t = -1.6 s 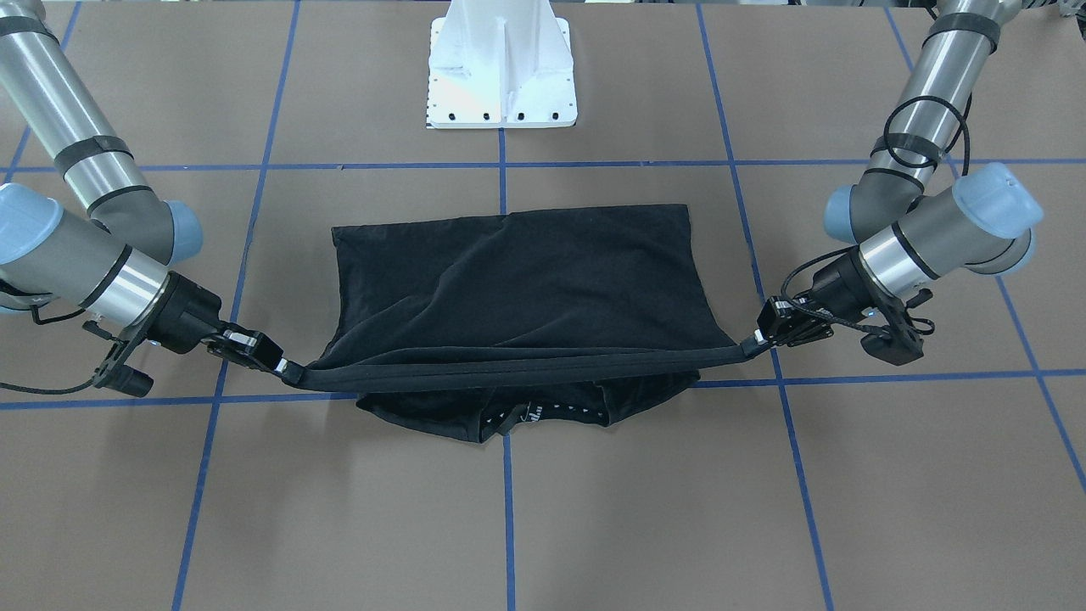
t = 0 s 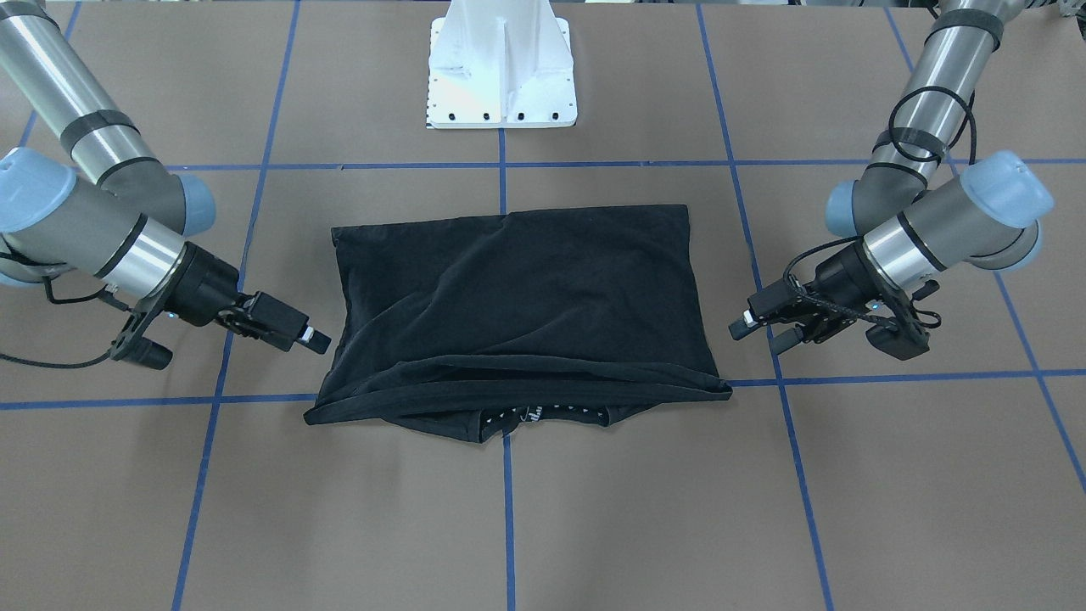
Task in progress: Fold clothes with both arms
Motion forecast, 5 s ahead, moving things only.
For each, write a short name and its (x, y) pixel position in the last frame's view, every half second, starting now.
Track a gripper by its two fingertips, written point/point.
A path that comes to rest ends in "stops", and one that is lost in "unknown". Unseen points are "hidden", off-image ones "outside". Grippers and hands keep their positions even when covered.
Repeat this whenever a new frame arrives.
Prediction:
black garment: (523, 314) (523, 314) (523, 314) (523, 314) (523, 314) (521, 311) (508, 291) (508, 271) (514, 251) stops
robot's left gripper: (769, 349)/(732, 334) (772, 344)/(735, 327) (774, 342)/(737, 325) (774, 343)/(737, 325) (774, 343)/(737, 326) (775, 343)/(738, 326) (783, 344)/(746, 327) (787, 345)/(751, 327) (787, 343)/(750, 325) (769, 285)/(737, 268) (735, 265)/(703, 255)
robot's right gripper: (325, 351)/(292, 350) (368, 270)/(329, 266) (364, 246)/(325, 239) (365, 243)/(326, 235) (364, 244)/(335, 238) (353, 235)/(349, 234) (359, 166)/(356, 166) (435, 63)/(432, 63) (452, 75)/(417, 69) (413, 145)/(377, 139) (399, 178)/(364, 173)

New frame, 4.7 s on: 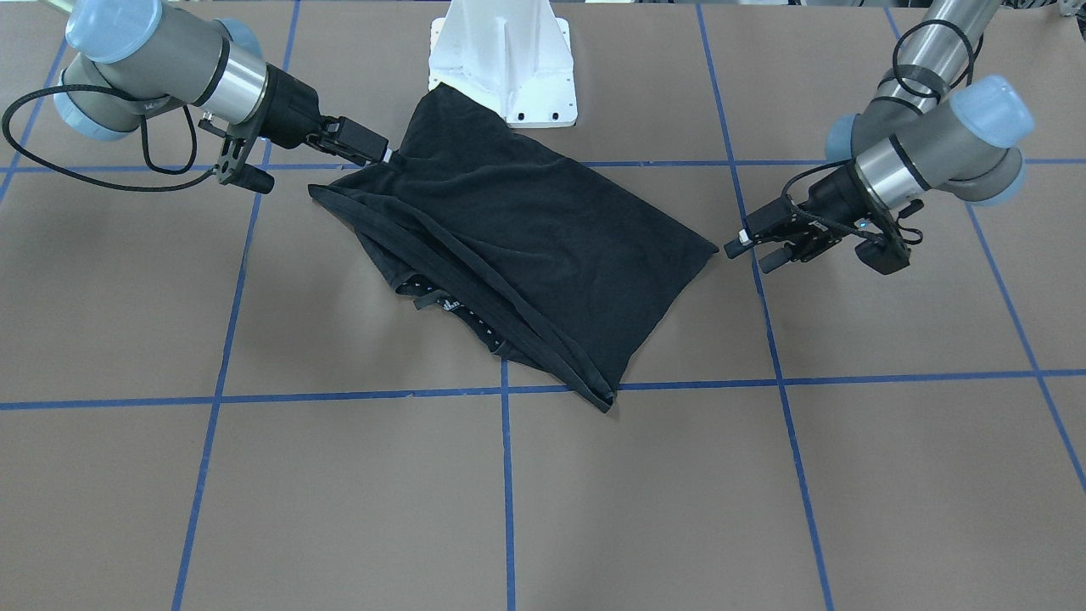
black garment: (516, 246) (516, 246) (516, 246) (516, 246) (515, 246) (514, 246) (513, 252) (514, 266) (521, 316) (531, 345) (543, 367)
robot's left gripper: (757, 268)/(725, 254) (726, 265)/(694, 257) (721, 257)/(688, 251) (714, 251)/(681, 246) (698, 246)/(675, 243) (681, 240)/(679, 239) (670, 243)/(667, 243) (666, 317)/(663, 317) (657, 421)/(653, 422) (666, 490)/(661, 491) (707, 491)/(652, 501)
robot's right gripper: (403, 166)/(367, 160) (398, 180)/(364, 176) (397, 182)/(363, 178) (396, 183)/(362, 178) (394, 184)/(361, 179) (394, 183)/(361, 178) (394, 183)/(361, 178) (393, 184)/(360, 180) (393, 185)/(360, 180) (389, 187)/(356, 183) (377, 207)/(339, 210)

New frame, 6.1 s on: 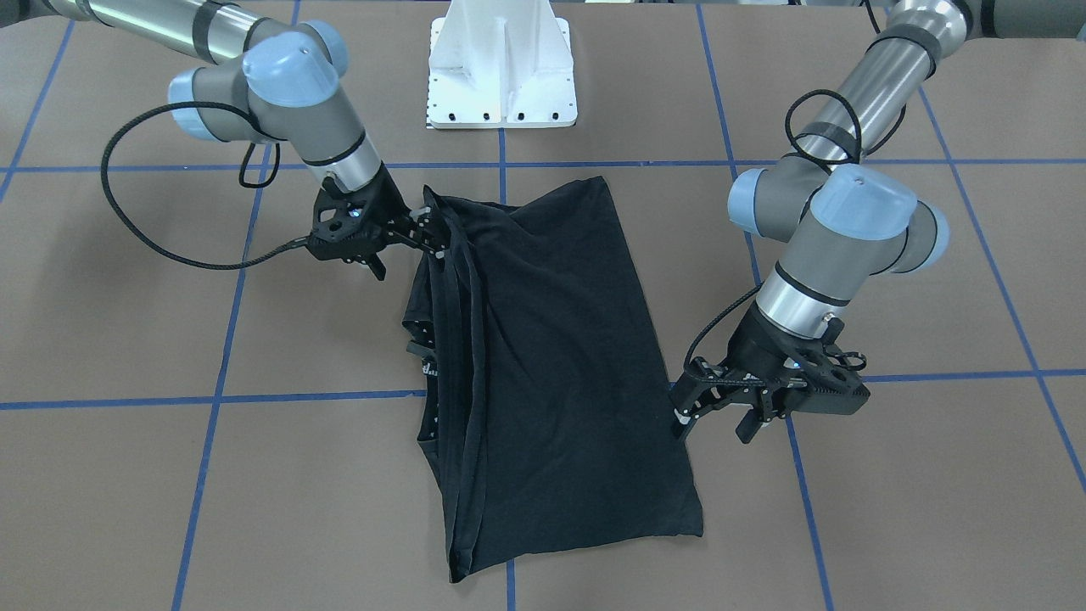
robot's left gripper: (738, 439)/(679, 437) (735, 417)/(676, 411) stops
robot's right gripper: (438, 265)/(383, 273) (449, 289)/(394, 299) (464, 298)/(411, 308) (466, 303)/(414, 313) (461, 304)/(411, 313) (454, 305)/(405, 314) (438, 311)/(408, 317) (434, 311)/(415, 315) (431, 312)/(424, 313) (421, 311)/(420, 312) (391, 321)/(390, 321)

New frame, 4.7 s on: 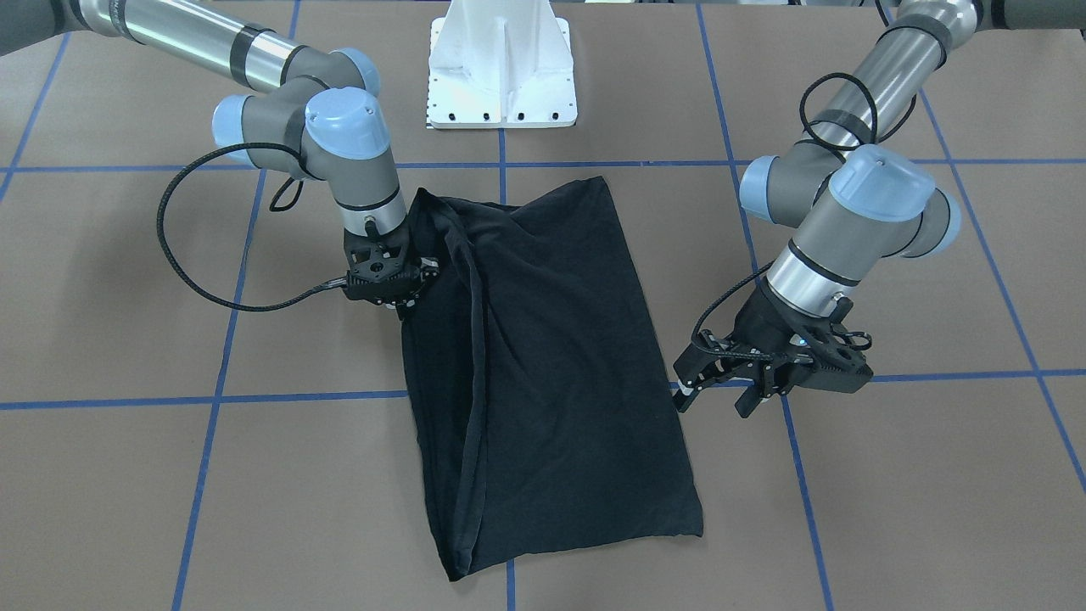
robot's right gripper: (406, 315)/(406, 316) (387, 324)/(384, 324) (405, 319)/(376, 323) (450, 301)/(387, 312) (475, 285)/(415, 295) (472, 283)/(415, 293) (447, 300)/(389, 308) (414, 321)/(353, 329) (416, 325)/(352, 334) (453, 330)/(389, 340) (475, 351)/(412, 360)

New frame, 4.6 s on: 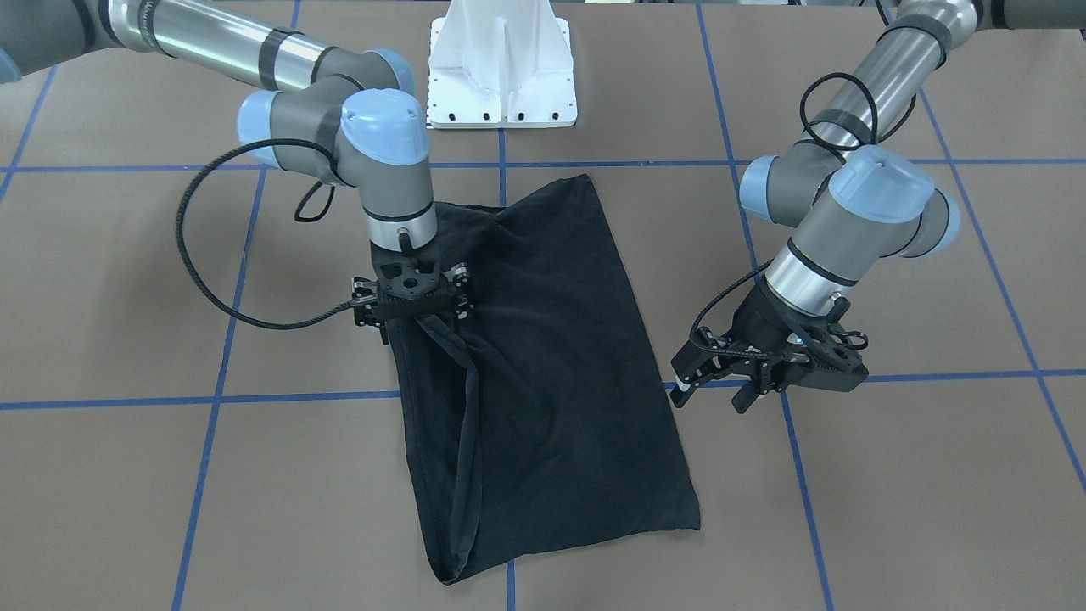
robot's right gripper: (459, 333)/(395, 343) (476, 354)/(413, 362) (491, 375)/(429, 383) (481, 377)/(420, 386) (452, 381)/(390, 390) (419, 391)/(356, 400) (422, 391)/(356, 402) (448, 366)/(384, 378) (444, 355)/(400, 363) (423, 357)/(410, 360) (414, 356)/(414, 356)

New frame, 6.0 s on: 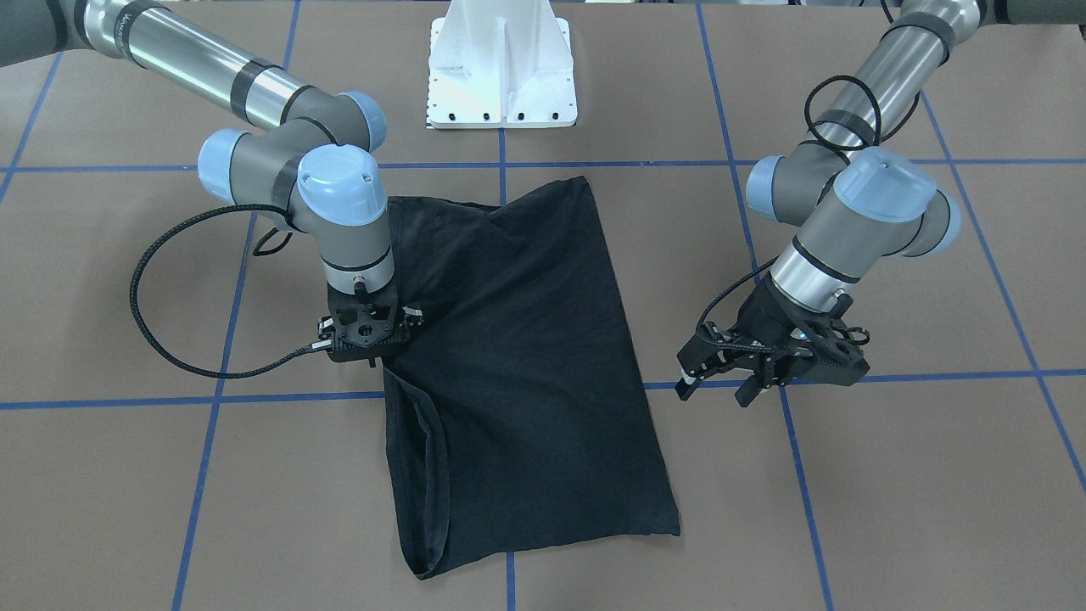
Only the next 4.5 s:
robot's left gripper: (737, 402)/(682, 395) (731, 396)/(677, 387) (718, 378)/(664, 363) (717, 375)/(665, 355) stops
robot's right gripper: (382, 361)/(380, 361) (410, 352)/(359, 361) (415, 347)/(350, 358) (418, 378)/(351, 388) (439, 427)/(373, 437) (444, 438)/(378, 449) (452, 431)/(387, 442) (446, 427)/(382, 439) (425, 438)/(360, 451) (396, 451)/(329, 465)

